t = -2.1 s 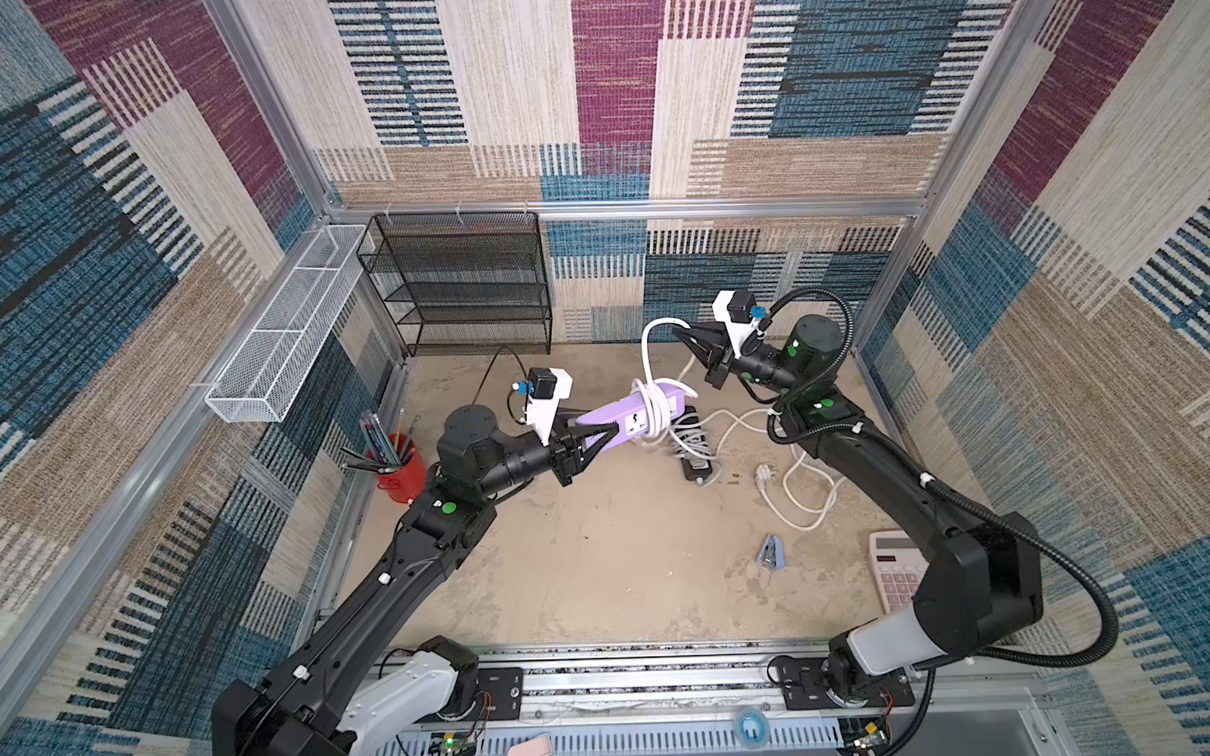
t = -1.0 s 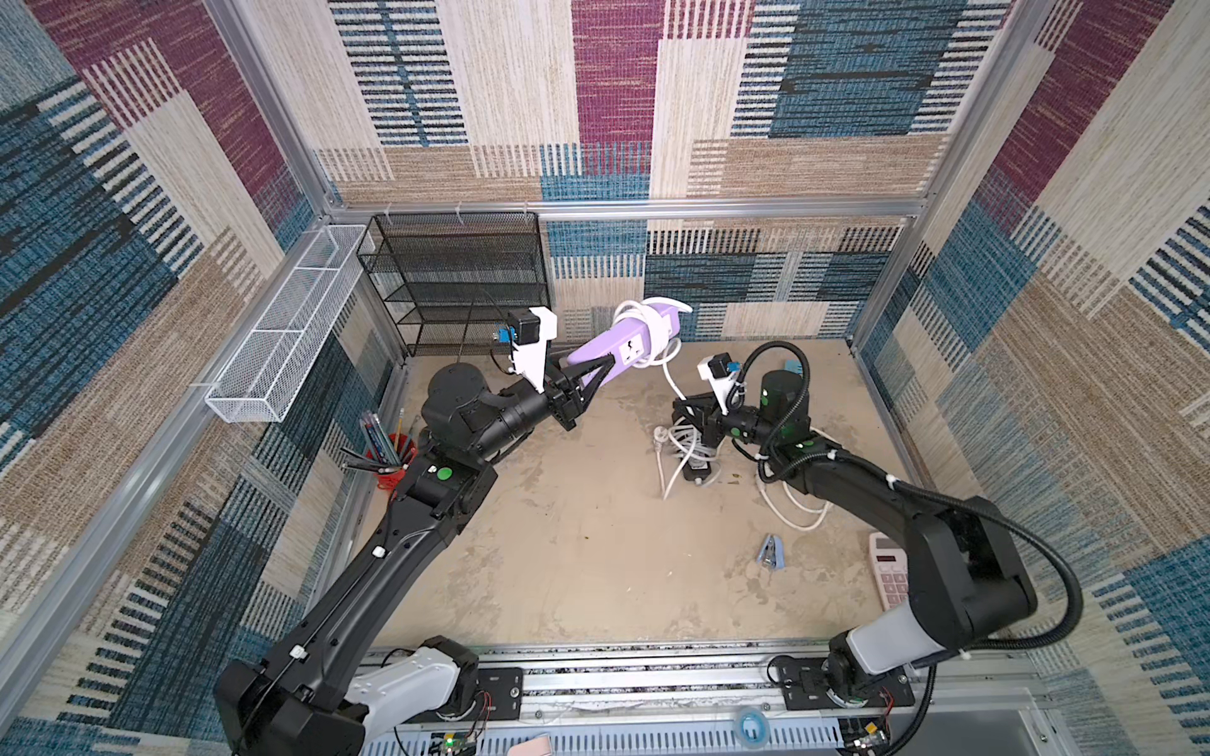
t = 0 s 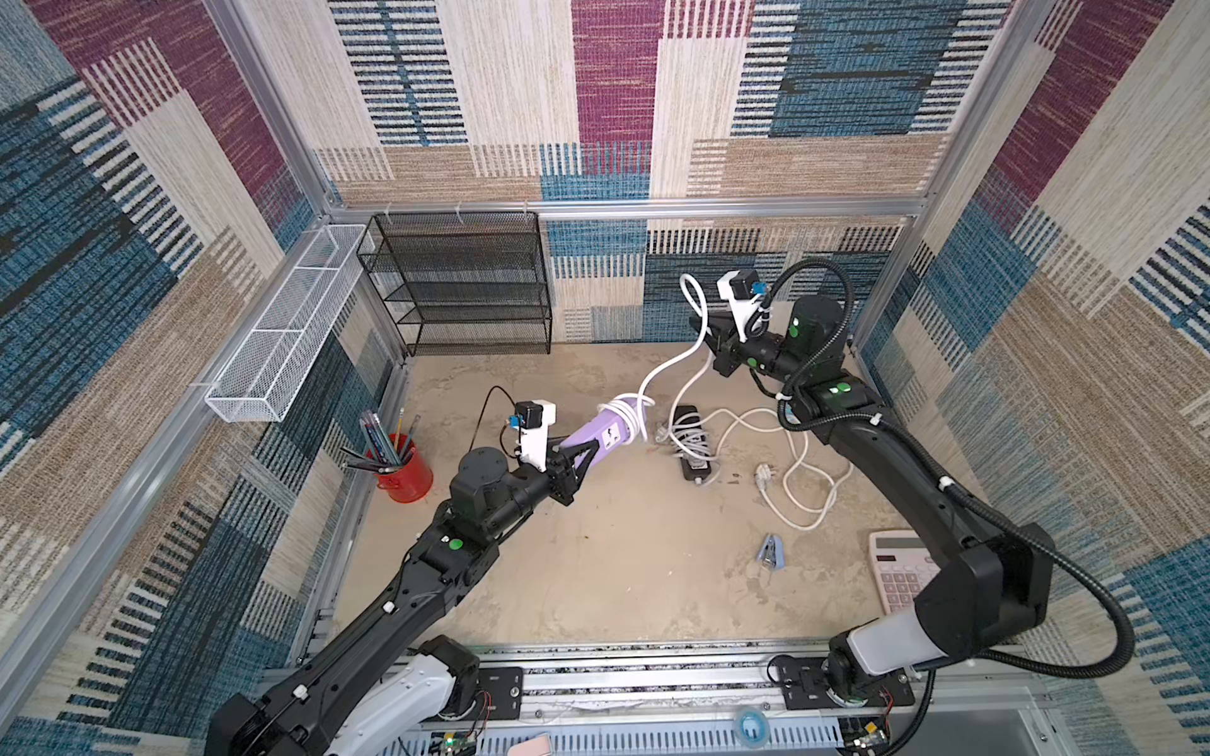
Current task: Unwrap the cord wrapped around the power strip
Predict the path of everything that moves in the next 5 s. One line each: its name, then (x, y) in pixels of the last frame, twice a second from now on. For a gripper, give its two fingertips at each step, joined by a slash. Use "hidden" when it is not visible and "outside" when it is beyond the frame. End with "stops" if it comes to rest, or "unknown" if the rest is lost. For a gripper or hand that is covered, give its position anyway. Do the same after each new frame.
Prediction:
purple power strip: (599, 435) (569, 368) (553, 327) (561, 327) (577, 329) (593, 333) (606, 343) (620, 353) (620, 375) (611, 406) (601, 365)
white cord of the purple power strip: (662, 386) (653, 387) (648, 395) (655, 409) (660, 412) (664, 414) (669, 417) stops
robot's left gripper: (583, 437)/(596, 443) (550, 374)/(568, 380) (536, 336)/(556, 342) (540, 338)/(560, 344) (553, 337)/(572, 345) (579, 345)/(595, 355) (601, 358)/(615, 369) (604, 361)/(617, 372) (605, 365)/(617, 376) (594, 412)/(606, 421) (577, 379)/(592, 385)
robot's right gripper: (691, 320)/(693, 317) (718, 384)/(721, 383) (727, 451)/(730, 451) (730, 487)/(733, 487) (717, 476)/(744, 480) (709, 419)/(747, 406) (663, 409)/(686, 367) (643, 391)/(647, 382) (654, 379)/(656, 376) (672, 338)/(674, 335) (693, 390)/(695, 387)

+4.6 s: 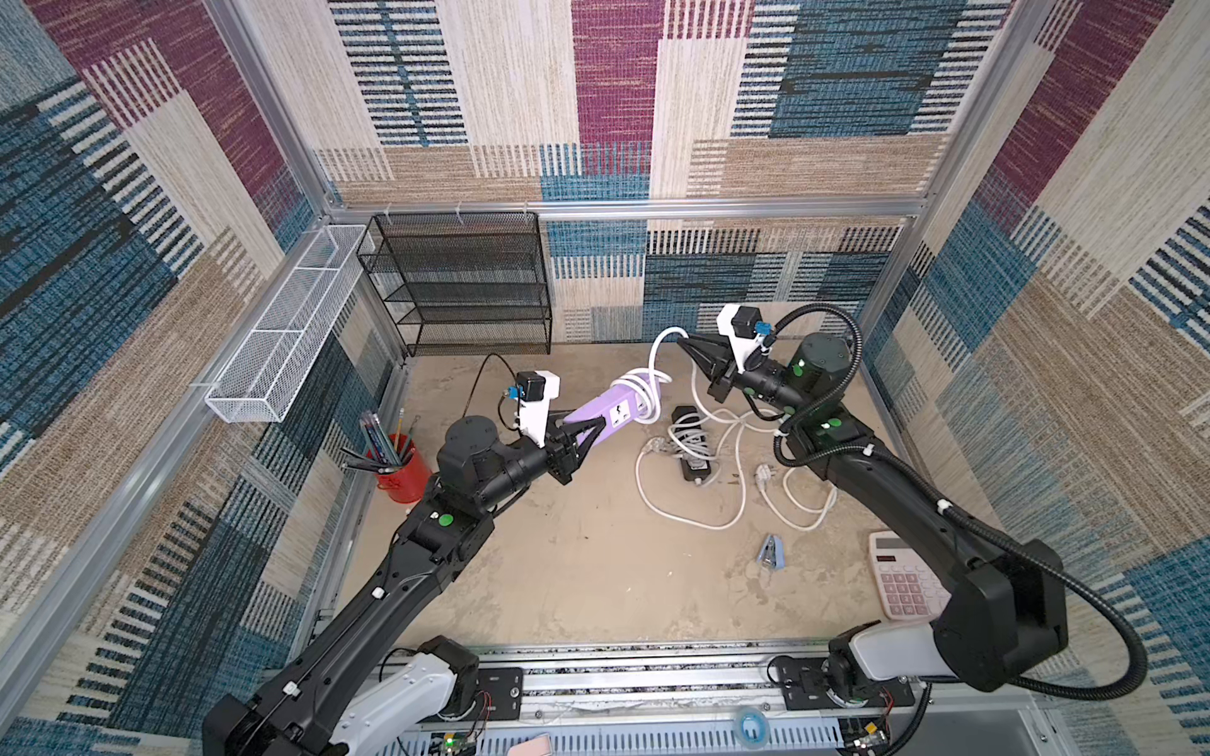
purple power strip: (609, 412) (599, 354) (618, 342) (620, 425) (599, 425) (571, 344) (549, 326) (556, 323) (580, 335) (592, 352) (591, 361)
white cord of the purple power strip: (683, 425) (671, 422) (675, 429) (679, 435) (686, 427) (681, 437) (678, 441) (679, 444) (683, 450) (685, 457) (688, 460)
robot's left gripper: (589, 412)/(602, 420) (577, 365)/(593, 371) (598, 348)/(612, 357) (595, 427)/(606, 436) (580, 429)/(594, 435) (555, 357)/(572, 362) (525, 333)/(545, 338) (536, 335)/(555, 342) (563, 339)/(580, 349) (568, 363)/(584, 373) (569, 366)/(584, 376)
robot's right gripper: (679, 339)/(681, 336) (684, 410)/(686, 407) (646, 432)/(648, 429) (652, 345)/(654, 342) (699, 317)/(701, 314) (709, 397)/(712, 396) (708, 445)/(711, 444) (707, 441)/(719, 440) (695, 405)/(727, 379) (649, 383)/(675, 335) (633, 353)/(637, 345)

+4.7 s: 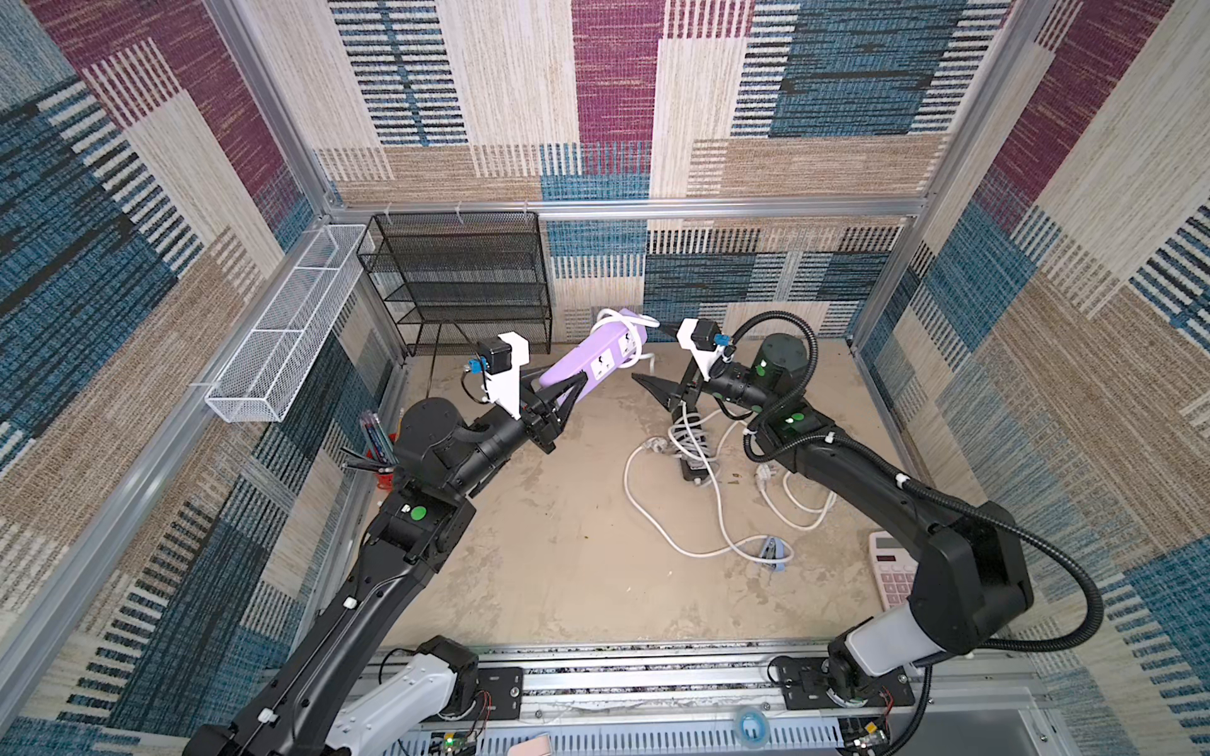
purple power strip: (594, 357) (590, 363) (586, 369) (585, 345) (597, 365) (612, 418) (588, 395) (550, 335) (574, 340) stops
white cord of the purple power strip: (686, 459) (689, 461) (691, 462) (687, 463) (685, 461) (686, 458) (690, 456) (695, 456) (705, 466) stops
robot's left gripper: (569, 365)/(584, 375) (571, 366)/(586, 376) (573, 393)/(587, 402) (561, 356)/(577, 361) (599, 328)/(612, 336) (607, 422)/(617, 430) (568, 404)/(584, 409) (530, 346)/(548, 349) (563, 346)/(579, 355) (546, 354)/(563, 363) (556, 348)/(572, 356)
robot's right gripper: (634, 373)/(658, 326) (635, 356)/(637, 352) (650, 311)/(652, 307) (691, 377)/(693, 373) (654, 420)/(656, 418) (655, 331)/(657, 329) (714, 330)/(717, 327) (743, 402)/(746, 401) (759, 438)/(762, 438) (773, 436)/(776, 436) (755, 418)/(793, 420)

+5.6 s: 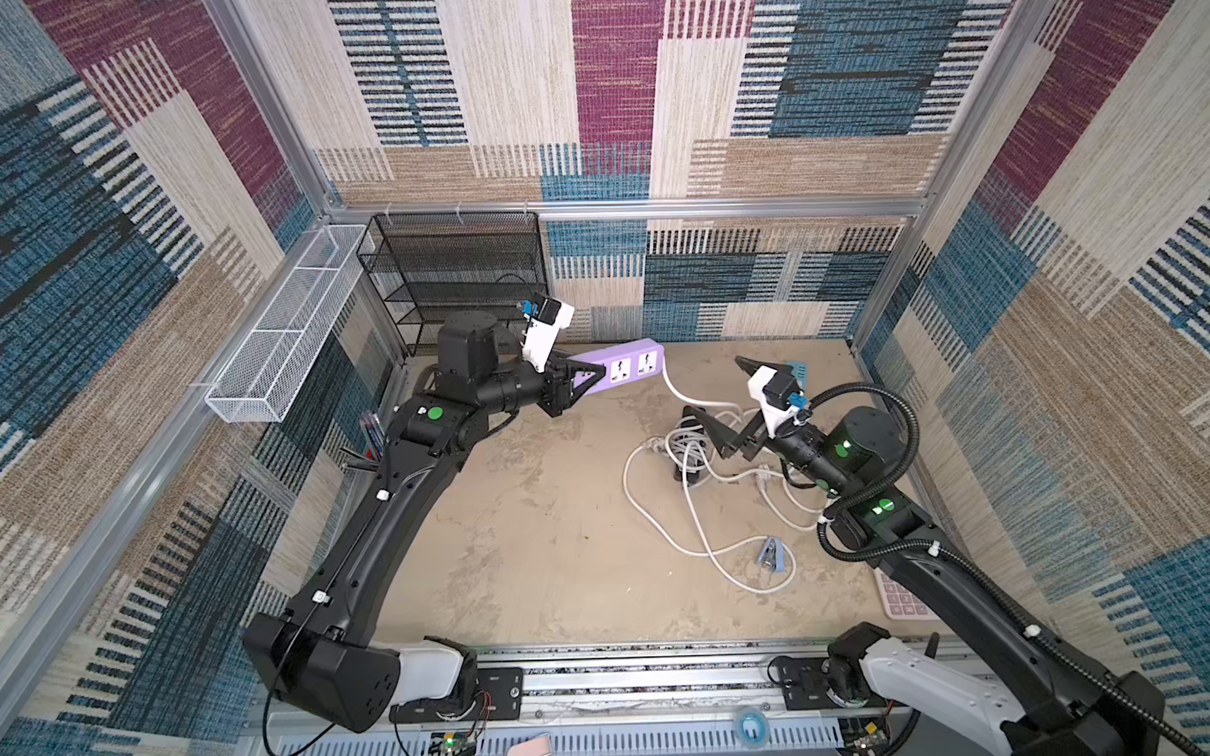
purple power strip: (614, 367) (622, 386) (622, 389) (625, 388) (706, 359) (824, 365) (839, 376) (826, 386) (819, 396) stops
white cord of the purple power strip: (709, 482) (709, 495) (711, 497) (714, 499) (718, 500) (726, 499) stops
robot's left gripper: (592, 362)/(604, 371) (601, 381)/(612, 390) (601, 382)/(611, 392) (599, 381)/(610, 389) (537, 349)/(584, 372) (527, 345)/(576, 365) (524, 344)/(574, 365) (520, 344)/(570, 364) (520, 343)/(570, 363) (532, 349)/(578, 364) (530, 357)/(577, 369)
robot's right gripper: (694, 406)/(737, 360) (627, 406)/(656, 349) (628, 402)/(646, 361) (634, 409)/(644, 380) (694, 385)/(715, 366) (819, 391)/(845, 394) (829, 386)/(851, 391) (813, 401)/(834, 405) (798, 412)/(836, 420) (766, 388)/(811, 391) (653, 432)/(692, 414)

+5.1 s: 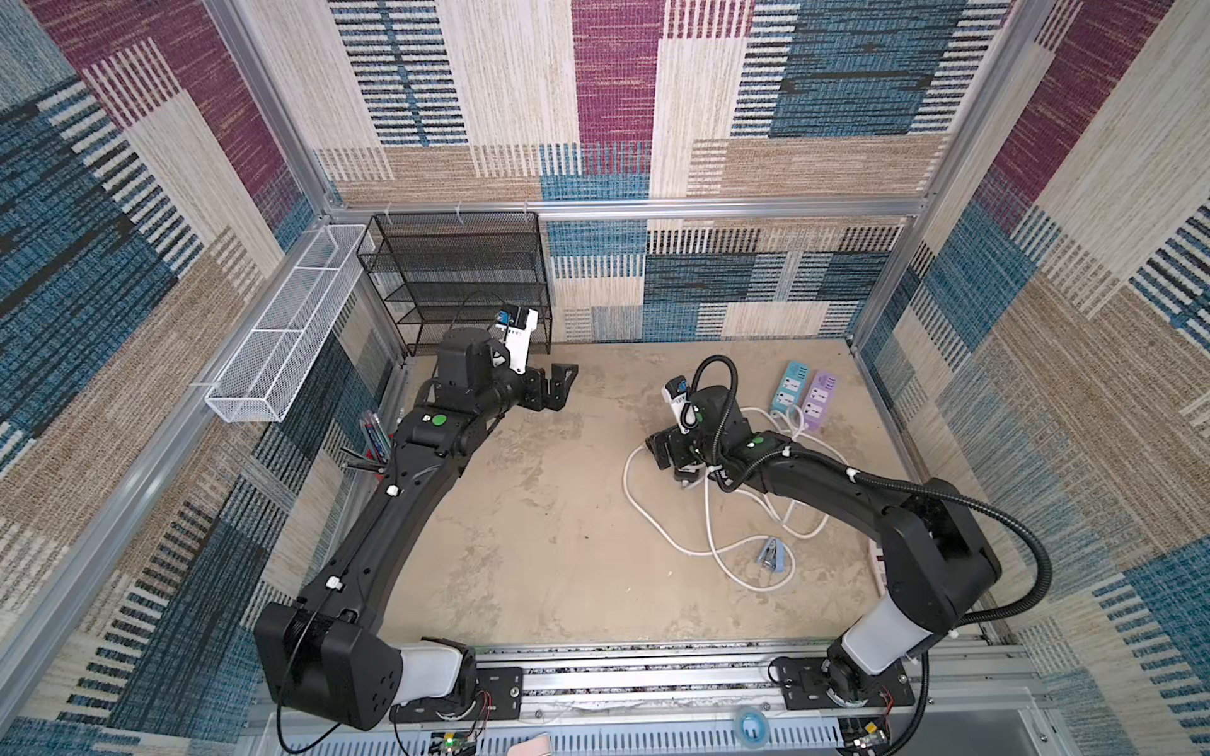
black power strip with grey cord: (692, 444) (692, 444) (688, 444) (658, 436) (654, 435) (654, 435) (654, 435) (655, 434) (659, 433) (662, 431) (665, 421)
robot's right gripper: (649, 441)/(689, 423) (690, 444)/(734, 431) (712, 461)/(756, 450) (677, 431)/(718, 419) (685, 404)/(729, 393) (619, 444)/(654, 421) (633, 448)/(667, 432) (640, 460)/(675, 445) (643, 458)/(678, 444) (649, 454)/(683, 442) (660, 449)/(681, 442)

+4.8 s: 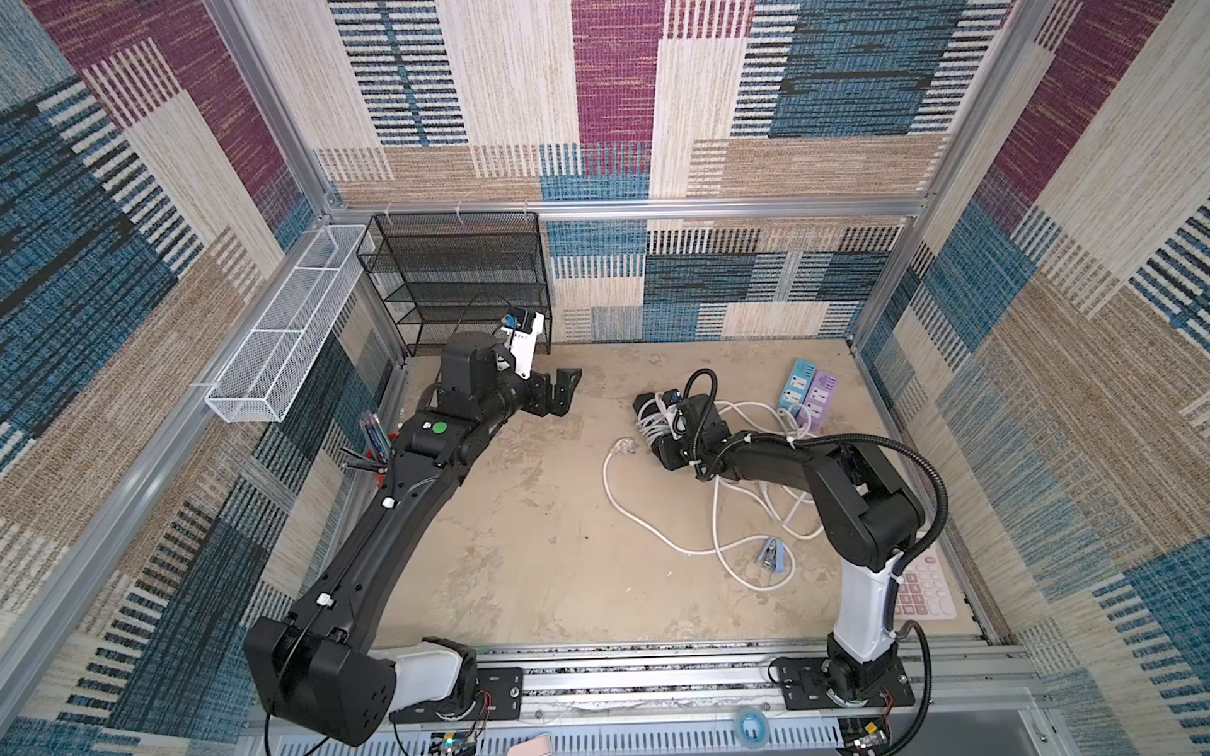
black power strip with grey cord: (662, 425) (669, 416) (661, 400) (657, 391) (649, 393) (642, 395) (639, 395) (633, 395) (629, 394) stops
robot's left gripper: (531, 358)/(580, 373) (532, 358)/(581, 373) (578, 365)/(612, 383) (593, 373)/(612, 385) (593, 368)/(608, 377) (596, 368)/(608, 375) (603, 373)/(613, 379) (598, 368)/(609, 375) (591, 365)/(602, 371) (598, 369)/(605, 373) (600, 369)/(606, 374)
robot's right gripper: (658, 448)/(676, 441) (669, 439)/(690, 428) (679, 415)/(702, 394) (670, 411)/(692, 387) (653, 417)/(674, 391) (642, 422)/(662, 395) (637, 419)/(656, 392) (635, 417)/(655, 390) (637, 416)/(657, 389) (629, 417)/(649, 390) (625, 419)/(659, 374)

